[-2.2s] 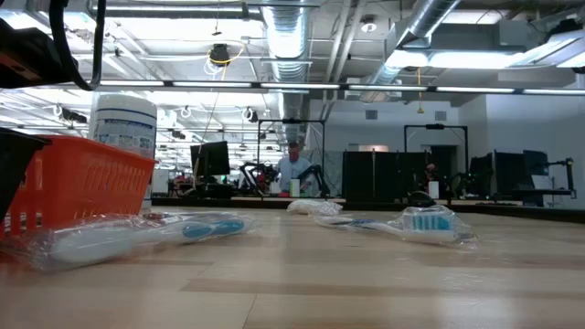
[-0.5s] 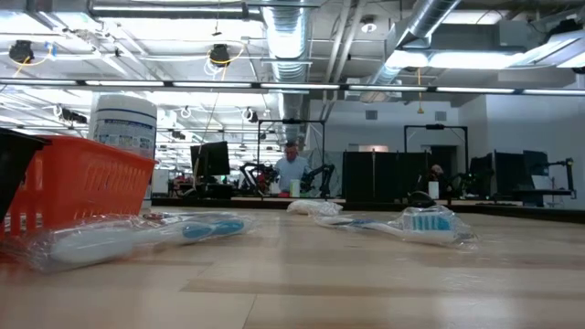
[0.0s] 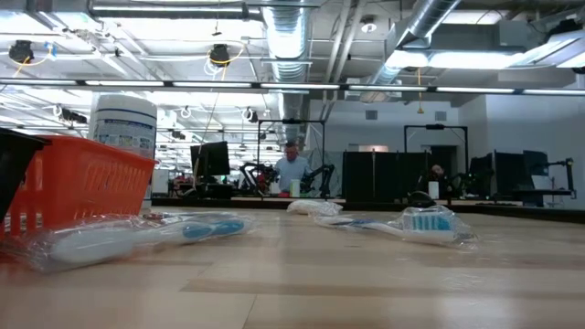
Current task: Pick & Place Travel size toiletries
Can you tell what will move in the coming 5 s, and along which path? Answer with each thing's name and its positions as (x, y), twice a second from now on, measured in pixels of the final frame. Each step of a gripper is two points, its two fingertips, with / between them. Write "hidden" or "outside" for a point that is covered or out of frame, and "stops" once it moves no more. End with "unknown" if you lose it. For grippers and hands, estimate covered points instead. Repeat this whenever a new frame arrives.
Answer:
wrapped toothbrush with blue bristles: (406, 226) (406, 226) (406, 226) (406, 226) (406, 226) (406, 226) (402, 225) (384, 223) (370, 223) (358, 222) (350, 222)
robot's left gripper: outside (206, 68)/(206, 68) outside (201, 21)/(201, 21) (219, 44)/(219, 44) (304, 127)/(304, 127) (387, 157)/(387, 157) (374, 214)/(374, 214) (356, 149)/(356, 149) (367, 193)/(367, 201) (374, 197)/(373, 214)
robot's right gripper: outside outside outside outside outside (372, 109)/(372, 109) (423, 161)/(423, 161) (416, 166)/(416, 166) (424, 193)/(424, 193) (418, 209)/(418, 209) (440, 233)/(440, 233)

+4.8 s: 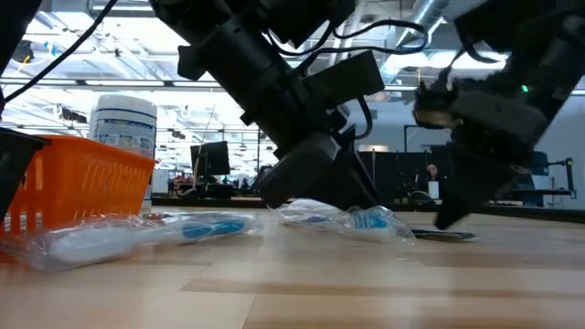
wrapped toothbrush with light blue grip: (135, 239) (135, 239) (135, 239) (135, 239) (135, 239) (135, 239) (140, 241) (151, 246) (156, 250) stops
wrapped toothbrush with blue bristles: (350, 222) (350, 222) (332, 223) (259, 221) (250, 221) (243, 222) (258, 222) (288, 223) (308, 222) stops
flat black item in clear wrapper: (439, 235) (439, 235) (384, 237) (327, 232) (320, 231) (327, 231) (348, 232) (355, 225) (297, 205) (221, 80) hidden
robot's left gripper: (370, 198)/(370, 213) (377, 195)/(376, 212) (372, 204)/(369, 221) (334, 201)/(327, 220) (314, 190)/(306, 206) (314, 207)/(306, 219) (317, 215)/(306, 229) (347, 220)/(337, 236) (340, 225)/(339, 226) (281, 68)/(281, 68) (34, 32)/(33, 32)
robot's right gripper: (435, 224)/(435, 224) (427, 228)/(427, 228) (392, 254)/(392, 254) (395, 252)/(395, 252) (390, 248)/(390, 248) (382, 243)/(382, 243) (378, 241)/(378, 241) (368, 235)/(368, 235) (368, 232)/(368, 232) (368, 165)/(367, 170) (360, 215)/(359, 215)

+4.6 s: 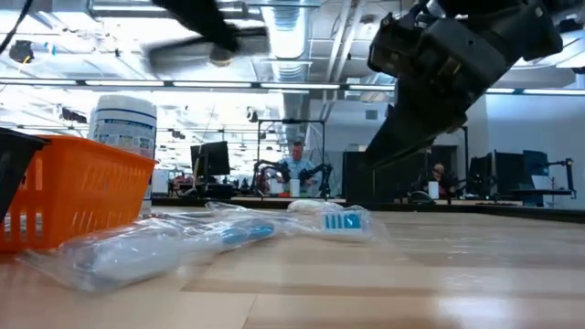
robot's left gripper: (244, 54)/(244, 54) outside outside outside outside (92, 30)/(87, 16) (128, 12)/outside (100, 39)/(87, 27) (101, 37)/(88, 24) (103, 45)/(90, 33) (121, 60)/(111, 54)
robot's right gripper: (364, 164)/(363, 169) (351, 210)/(351, 210) (323, 168)/(322, 170) (322, 166)/(321, 168) (322, 166)/(321, 168) (325, 170)/(324, 172) (307, 131)/(306, 144) (294, 123)/(300, 132) (272, 153)/(280, 160) (288, 145)/(296, 147) (306, 157)/(313, 157)

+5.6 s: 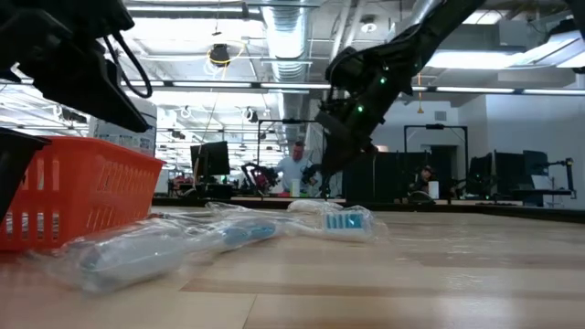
white toiletry packet: (314, 207) (314, 207) (314, 207) (311, 207) (309, 207) (307, 207) (299, 183) (282, 202) (278, 207) stops
robot's left gripper: (148, 128)/(145, 128) (139, 115)/(134, 111) (135, 92)/(128, 83) (138, 83)/(131, 73) (139, 80)/(131, 69) (139, 79)/(131, 69) (145, 79)/(139, 69) (188, 97)/(187, 92) (191, 104)/(191, 93) stops
robot's right gripper: (320, 172)/(326, 174) (340, 191)/(347, 194) (337, 191)/(343, 194) (331, 208)/(338, 211) (324, 210)/(329, 212) (324, 211)/(325, 211) (309, 170)/(309, 170) (296, 98)/(296, 98) (293, 153)/(294, 155) (299, 193)/(307, 200) (287, 175)/(294, 182)

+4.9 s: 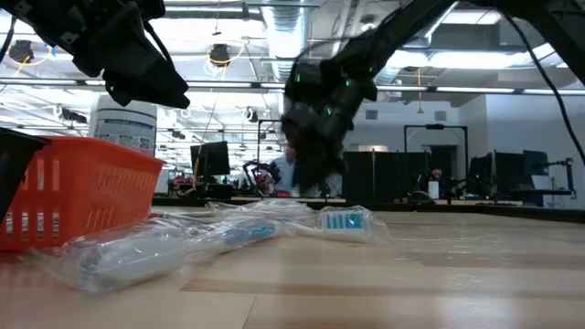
white toiletry packet: (278, 207) (278, 207) (277, 207) (278, 190) (266, 111) hidden hidden hidden hidden hidden (200, 1)
robot's left gripper: (189, 104)/(186, 92) (186, 103)/(183, 90) (188, 95)/(184, 81) (189, 106)/(191, 93) (179, 131)/(186, 118) (163, 71)/(158, 50) (156, 10)/outside outside (179, 15)/outside (206, 12)/outside (204, 5)/outside
robot's right gripper: (295, 191)/(303, 197) (299, 191)/(306, 195) (302, 212)/(307, 215) (300, 193)/(300, 193) (281, 90)/(281, 90) (269, 30)/(269, 30) outside outside outside outside outside

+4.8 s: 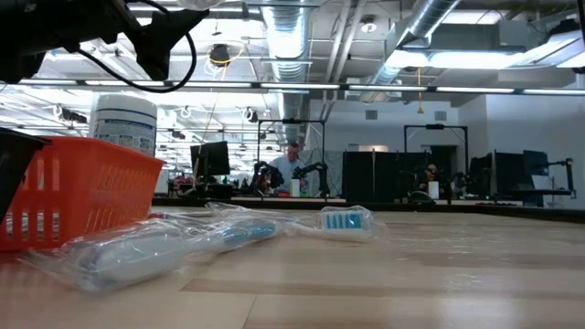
robot's left gripper: (205, 7)/outside outside outside outside outside outside outside outside outside outside outside
robot's right gripper: outside outside outside outside (318, 22)/(306, 43) outside/(304, 10) outside/(300, 6) outside/(300, 10) outside/(301, 13) stops

